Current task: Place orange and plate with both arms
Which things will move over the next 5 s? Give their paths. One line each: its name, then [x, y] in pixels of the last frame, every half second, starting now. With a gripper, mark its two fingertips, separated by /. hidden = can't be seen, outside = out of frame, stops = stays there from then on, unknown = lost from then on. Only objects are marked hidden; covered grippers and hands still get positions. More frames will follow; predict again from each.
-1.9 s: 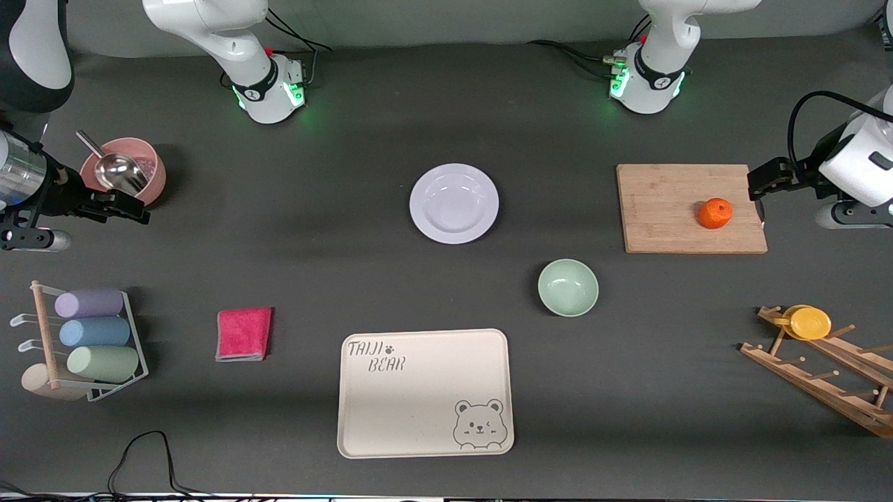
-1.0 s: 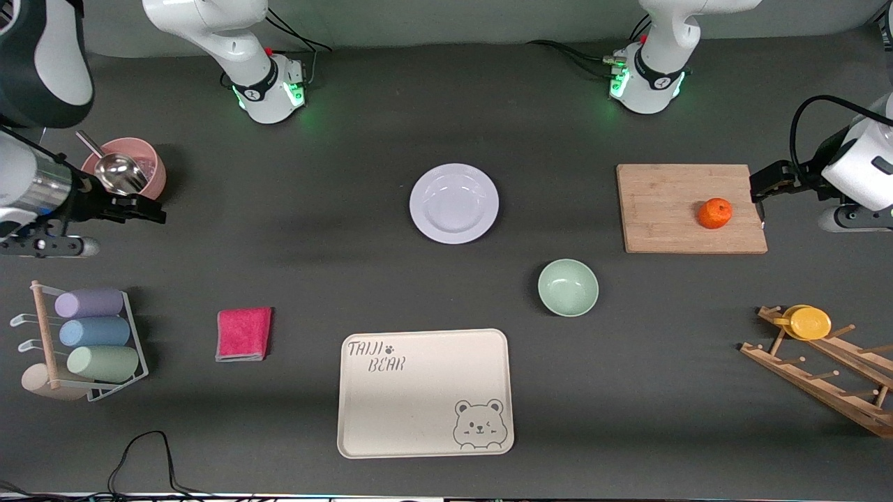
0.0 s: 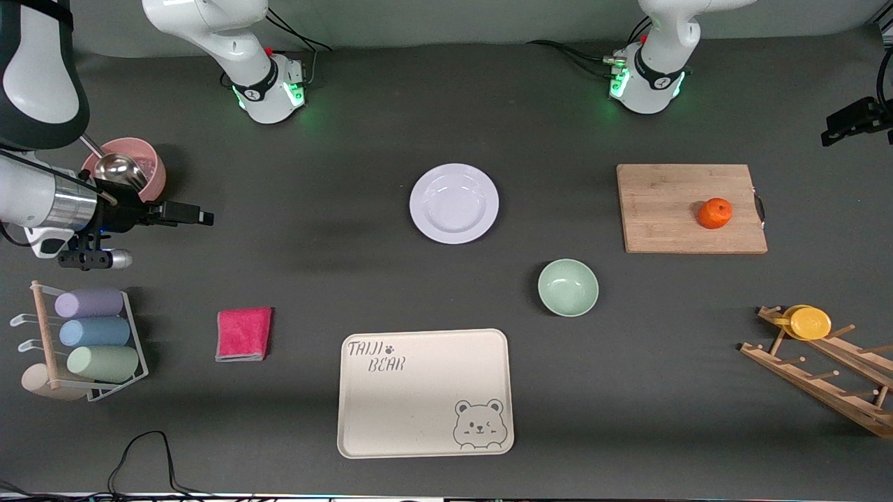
orange: [714, 213] [714, 213] [714, 213] [714, 213] [714, 213] [716, 213] [723, 212] [731, 209] [770, 181] [715, 172] [568, 184]
robot's left gripper: [826, 142]/[889, 140] [778, 157]/[831, 157] [726, 183]/[770, 184] [708, 195]/[747, 196] [700, 203]/[737, 204] [700, 204]/[735, 204] [704, 206]/[729, 206] [722, 200]/[748, 201] [780, 169]/[814, 170] [710, 148]/[744, 149] [546, 173]/[576, 170]
robot's right gripper: [177, 221]/[211, 220] [190, 224]/[223, 224] [216, 232]/[246, 232] [242, 232]/[272, 230] [250, 235]/[276, 236] [264, 236]/[285, 239] [281, 230]/[299, 233] [308, 213]/[322, 213] [330, 211]/[343, 209] [345, 208]/[355, 202] [351, 222]/[358, 213]

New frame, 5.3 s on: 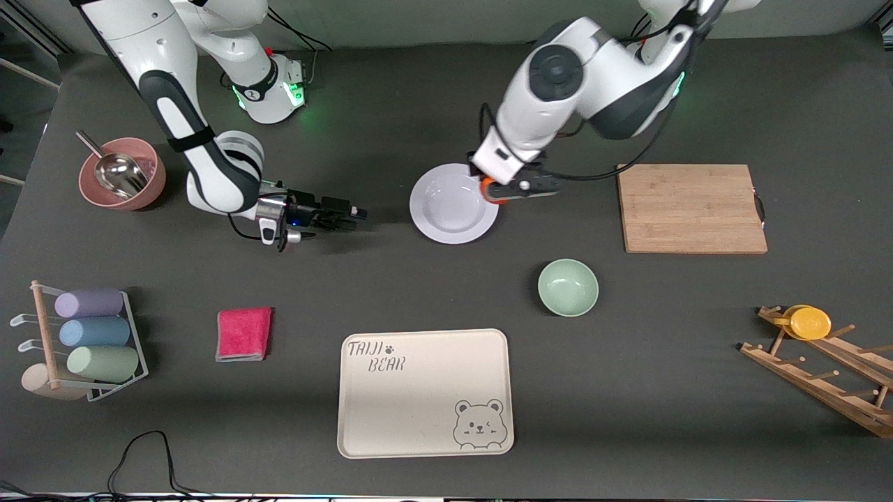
orange: [495, 190] hidden hidden hidden hidden [452, 206] [452, 206] [454, 212] [455, 218] [457, 232] [454, 271]
pale lavender plate: [453, 204] [453, 204] [453, 204] [453, 204] [453, 204] [453, 204] [453, 204] [455, 210] [457, 216] [459, 230] [457, 268]
robot's left gripper: [483, 177]/[511, 174] [441, 193]/[466, 190] [441, 205]/[464, 201] [437, 200]/[460, 196] [435, 204]/[470, 197] [486, 236]/[527, 224] [578, 266]/[626, 252] [700, 246]/[757, 237] [770, 217]/[833, 212] [778, 209]/[841, 205] [773, 202]/[836, 199]
robot's right gripper: [356, 225]/[366, 215] [375, 220]/[388, 210] [386, 219]/[398, 209] [389, 217]/[401, 208] [397, 212]/[408, 203] [408, 206]/[419, 196] [412, 205]/[422, 196] [423, 203]/[426, 200] [425, 207]/[426, 206] [427, 222]/[428, 221] [424, 255]/[425, 255]

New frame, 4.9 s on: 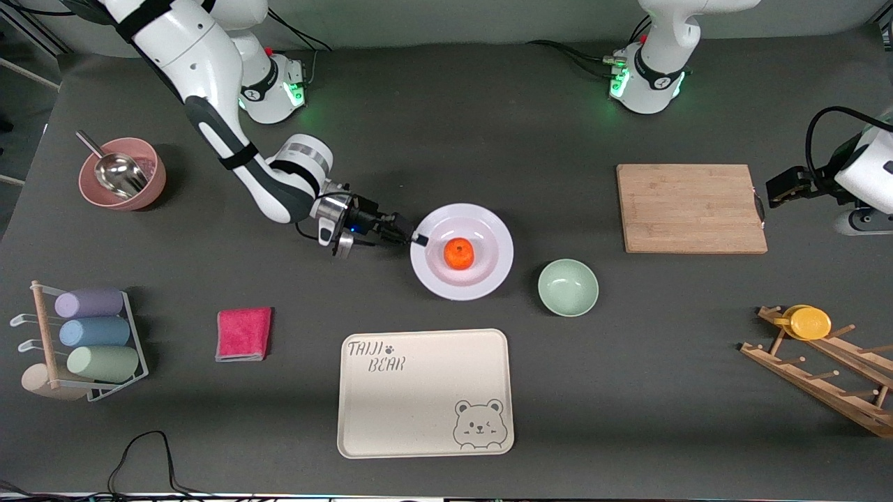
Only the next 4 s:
orange: [459, 254] [440, 321] [435, 381] [434, 389] [432, 395] stops
pale lavender plate: [462, 251] [444, 318] [427, 372] [423, 380] [420, 387] [417, 393] stops
robot's left gripper: [773, 203]/[837, 199] [761, 201]/[822, 200] [753, 210]/[813, 209] [750, 209]/[811, 209] [731, 217]/[789, 218] [729, 216]/[787, 218] [731, 220]/[789, 222] stops
robot's right gripper: [426, 244]/[427, 243] [404, 304]/[405, 304] [389, 364]/[390, 364] [387, 380]/[388, 381] [382, 385]/[383, 385] [365, 384]/[378, 382] [328, 381]/[354, 375] [281, 367]/[315, 362] [188, 268]/[234, 264]

